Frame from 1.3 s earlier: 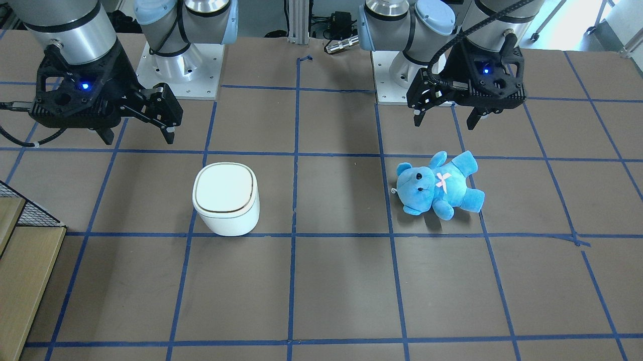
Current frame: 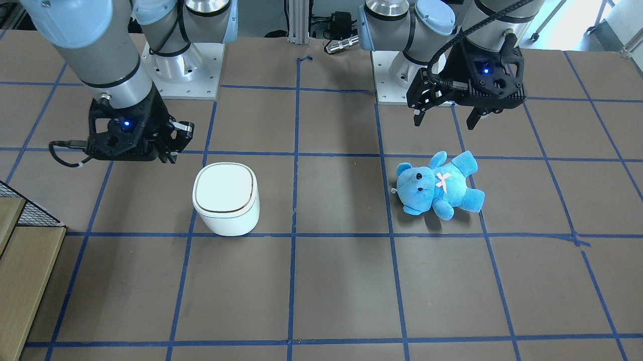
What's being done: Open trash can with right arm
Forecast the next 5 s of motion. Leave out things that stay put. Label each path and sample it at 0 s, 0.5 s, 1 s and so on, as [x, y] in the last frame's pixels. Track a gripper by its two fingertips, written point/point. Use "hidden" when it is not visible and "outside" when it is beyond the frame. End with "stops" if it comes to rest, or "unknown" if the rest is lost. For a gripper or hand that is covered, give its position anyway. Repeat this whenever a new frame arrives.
robot's right gripper: [173, 157]/[161, 157] [194, 171]/[194, 171] [205, 181]/[205, 181] [206, 183]/[206, 183] [206, 184]/[206, 184] [205, 177]/[190, 177] [198, 145]/[146, 144] [160, 142]/[101, 140] stops

